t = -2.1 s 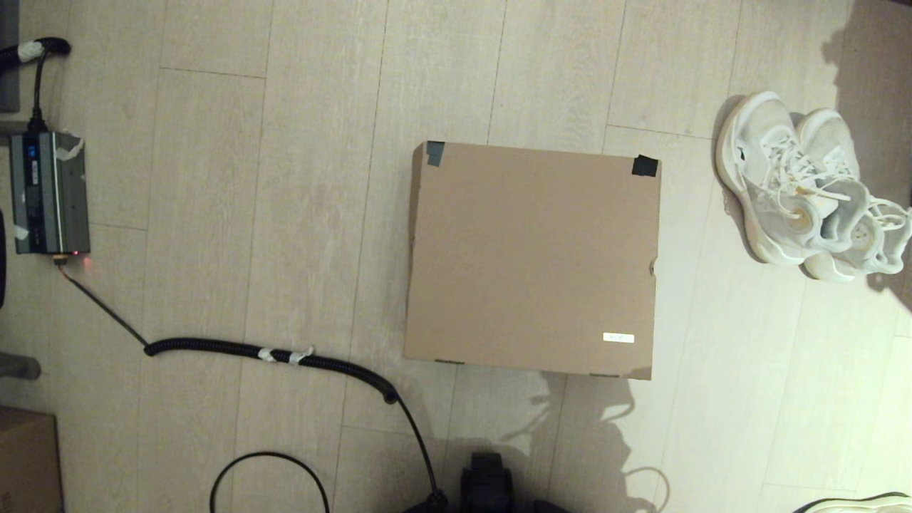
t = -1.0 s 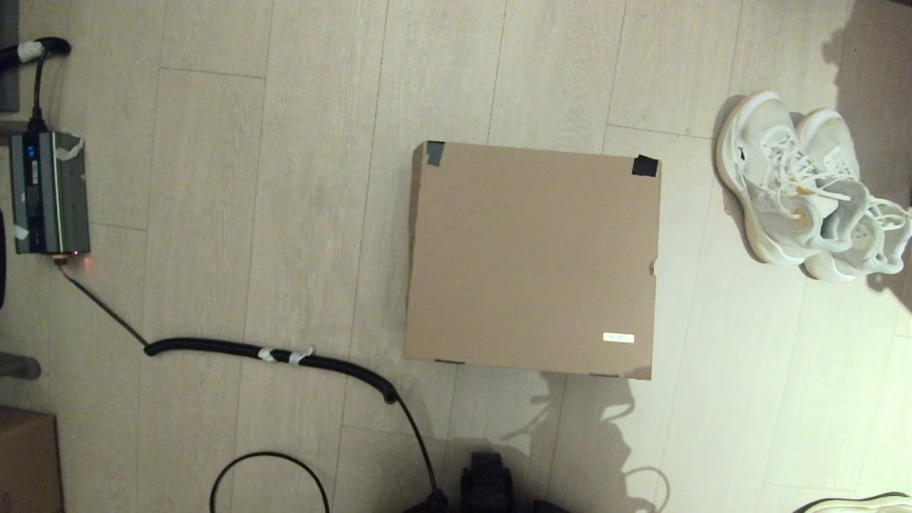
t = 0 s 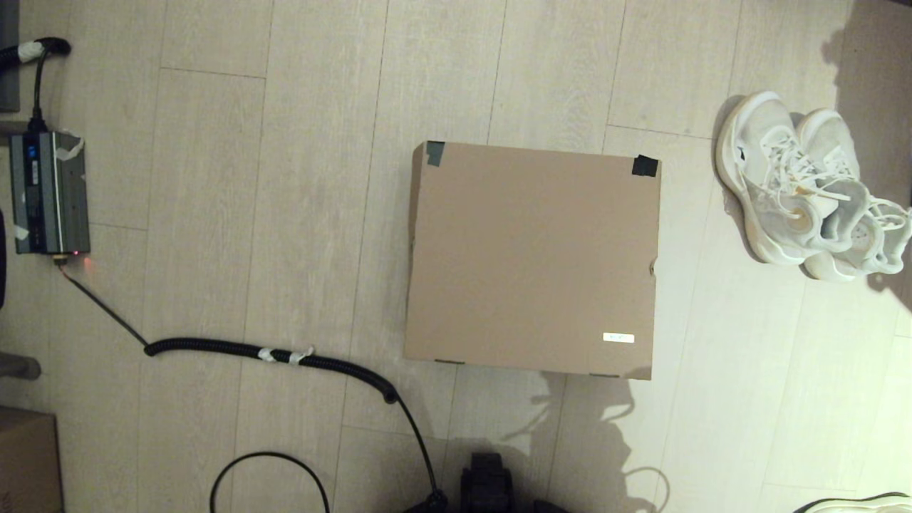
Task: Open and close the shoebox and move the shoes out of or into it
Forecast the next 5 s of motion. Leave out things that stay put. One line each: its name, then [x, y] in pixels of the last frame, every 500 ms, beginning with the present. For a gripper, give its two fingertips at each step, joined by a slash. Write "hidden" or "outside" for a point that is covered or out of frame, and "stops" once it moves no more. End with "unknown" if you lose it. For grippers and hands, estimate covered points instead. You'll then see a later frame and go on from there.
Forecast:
robot's left gripper: outside outside outside [220, 358]/[221, 357] [319, 320]/[319, 319] [368, 312]/[369, 312] [393, 298]/[394, 297] [409, 300]/[410, 300] [404, 297]/[405, 296] [396, 285]/[397, 284] [384, 270]/[385, 269]
robot's right gripper: outside outside outside [776, 364]/[778, 364] [662, 340]/[663, 339] [659, 342]/[660, 342] [638, 336]/[639, 336] [629, 336]/[630, 336] [635, 326]/[636, 325] [649, 316]/[651, 316] [668, 295]/[669, 295]

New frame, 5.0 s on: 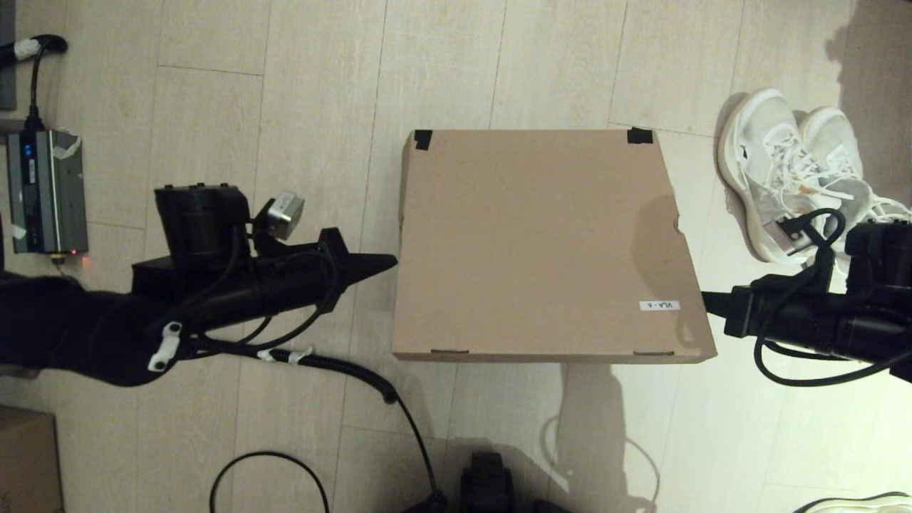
brown cardboard shoebox: [546, 248] [554, 240] [557, 231] [556, 220] [554, 212] [546, 196] [538, 156] [529, 137] stops
robot's left gripper: [384, 270]/[385, 269] [370, 266]/[370, 265] [354, 286]/[355, 284] [357, 302]/[358, 300] [380, 313]/[381, 311] [393, 228]/[394, 226] [382, 92]/[382, 89] [391, 30]/[392, 27] [402, 40]/[402, 38] [393, 49]/[393, 46] [384, 46]/[384, 44]
robot's right gripper: [668, 295]/[669, 295] [692, 272]/[693, 272] [702, 245]/[703, 245] [706, 221]/[707, 221] [700, 200]/[701, 200] [692, 209]/[693, 209] [686, 271]/[688, 271] [678, 292]/[679, 291] [656, 238]/[658, 238] [649, 121]/[651, 121] outside

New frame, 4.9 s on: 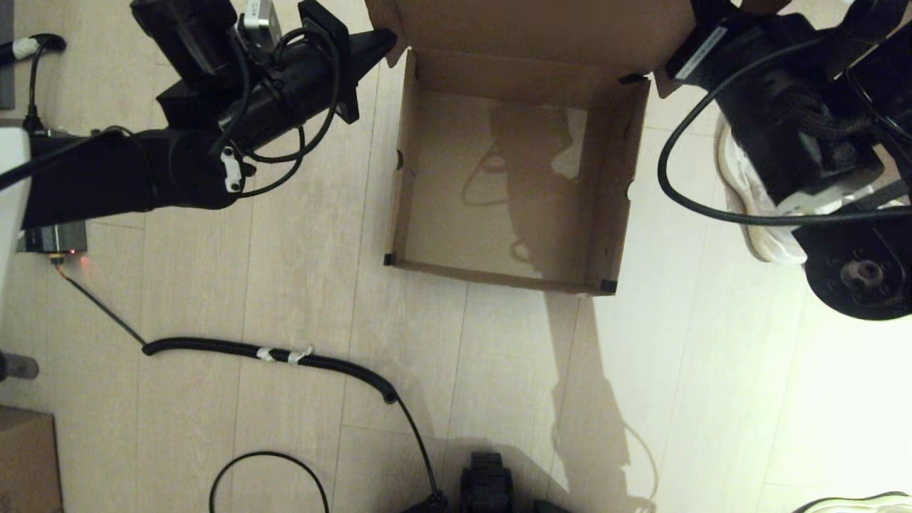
white sneaker: [778, 180] [778, 180] [778, 180] [778, 180] [778, 180] [778, 180] [778, 180] [778, 180] [776, 180] [767, 196] [751, 212]
white sneaker: [844, 198] [844, 198] [844, 198] [844, 198] [844, 198] [844, 198] [844, 198] [844, 198] [842, 197] [836, 210] [823, 237]
robot's left gripper: [390, 48]/[390, 45] [362, 31]/[362, 28] [311, 77]/[311, 74] [182, 257]/[184, 256] [116, 358]/[117, 358] [98, 395]/[99, 395] [85, 423]/[87, 423] [91, 440]/[93, 440] [94, 459]/[96, 460] [89, 478]/[91, 478] [82, 512]/outside
robot's right gripper: outside outside [729, 103]/[732, 103] outside outside [887, 262]/outside [841, 252]/[896, 263] [841, 222]/[894, 237] [825, 223]/[861, 233] [814, 237]/[835, 242] [826, 259]/[843, 264]

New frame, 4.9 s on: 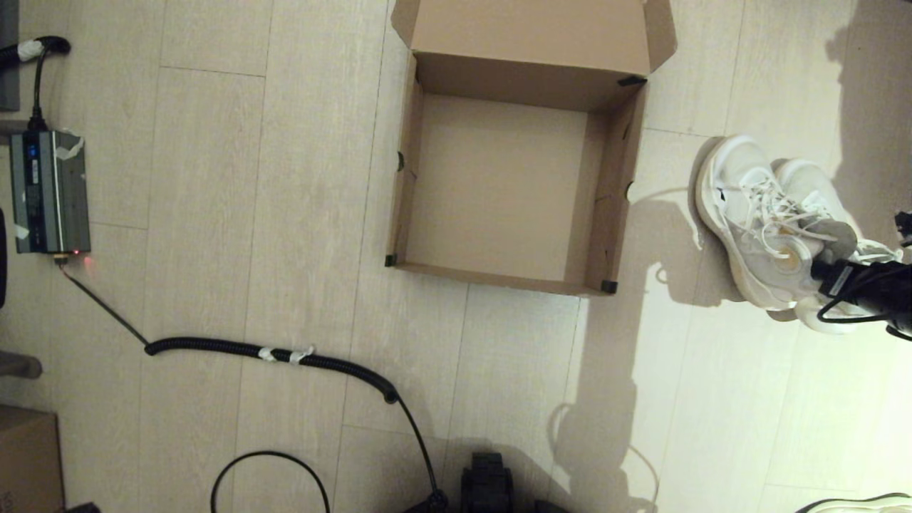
white sneaker: [755, 225] [740, 176] [725, 128] [641, 114] [562, 117] [516, 139] [481, 157] [470, 175] [470, 183] stops
white sneaker: [828, 247] [811, 212] [795, 178] [708, 166] [630, 166] [587, 176] [553, 180] [540, 190] stops
robot's left gripper: [81, 498]/[83, 499] outside outside outside outside outside outside outside outside [191, 401]/[192, 401] [356, 291]/[358, 291]
robot's right gripper: [814, 265]/[830, 269] [873, 226]/[890, 232] [809, 171]/[820, 179] [693, 143]/[703, 154] [610, 172]/[622, 181] [556, 203]/[570, 208] [534, 202]/[549, 203] [512, 211]/[553, 210] [520, 210]/[579, 209] [561, 198]/[598, 200] [577, 220]/[579, 220]

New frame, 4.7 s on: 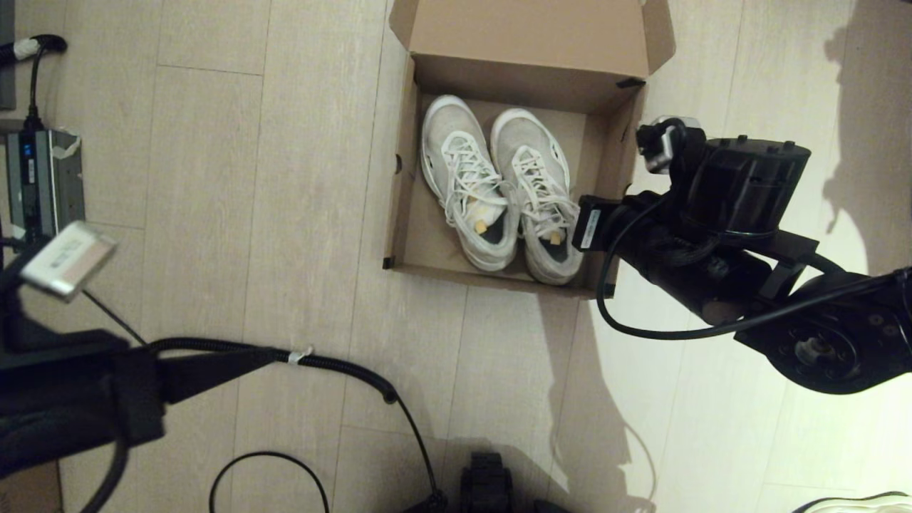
brown cardboard shoebox: [520, 138] [520, 138] [520, 138] [520, 138] [520, 138] [520, 138] [520, 138] [520, 138] [521, 147] [519, 158] [519, 158]
white sneaker: [470, 184] [470, 184] [470, 184] [470, 184] [470, 184] [470, 184] [470, 184] [472, 186] [473, 199] [470, 217] [470, 217]
white sneaker: [539, 197] [539, 197] [539, 197] [539, 197] [539, 197] [539, 197] [539, 197] [542, 197] [541, 208] [539, 225] [539, 225]
robot's left gripper: [261, 352]/[262, 352] [383, 270]/[385, 270] [414, 249]/[416, 249] [395, 260]/[396, 260] [395, 245]/[397, 246] [398, 243]/[401, 243] [407, 250]/[409, 250] [411, 258]/[413, 258] [395, 315]/[397, 315] [380, 346]/[382, 347] [375, 311]/[377, 311]
robot's right gripper: [576, 201]/[587, 202] [575, 214]/[578, 214] [578, 242]/[580, 242] [591, 260]/[594, 260] [597, 268]/[599, 268] [589, 274]/[591, 274] [595, 273]/[597, 273] [595, 277]/[597, 277] [601, 320]/[603, 319] [603, 353]/[605, 353] [604, 332]/[607, 332]

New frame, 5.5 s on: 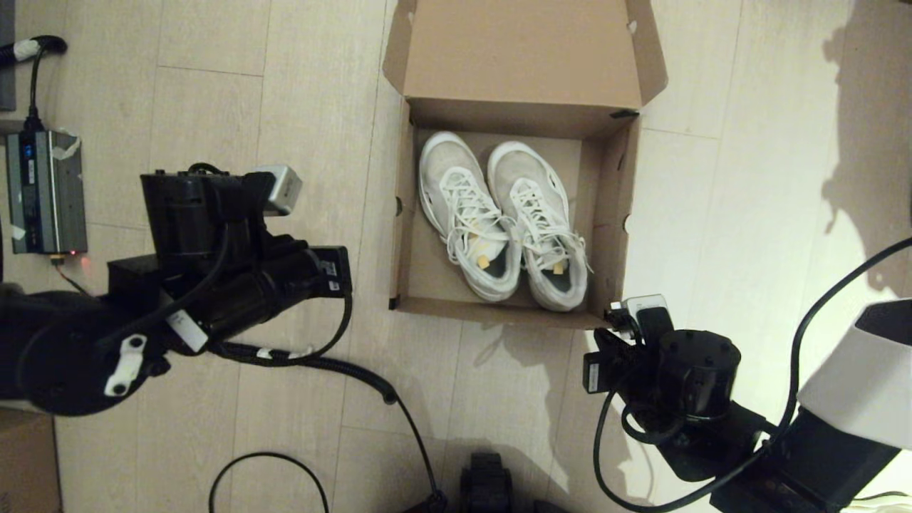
brown cardboard shoebox: [519, 158] [519, 158] [519, 158] [526, 164] [545, 177] [550, 182] stops
white sneaker: [470, 217] [470, 217] [470, 217] [475, 225] [487, 245] [489, 249] stops
white sneaker: [539, 225] [539, 225] [539, 225] [543, 236] [554, 262] [557, 271] stops
robot's left gripper: [334, 257]/[336, 257] [335, 253]/[337, 254] [337, 262]/[339, 262] [334, 274]/[337, 274] [335, 273]/[337, 273] [367, 270]/[370, 270] [387, 207]/[389, 207] [381, 111]/[383, 110] [406, 109]/[407, 108] [437, 148]/[438, 148] [440, 170]/[441, 170]
robot's right gripper: [596, 336]/[599, 336] [601, 353]/[604, 353] [601, 320]/[604, 319] [598, 316]/[600, 315] [602, 371]/[604, 370] [599, 325]/[601, 324] [651, 245]/[653, 245] [755, 224]/[757, 224] [752, 246]/[755, 246] [761, 256]/[764, 257] [766, 262]/[768, 263]

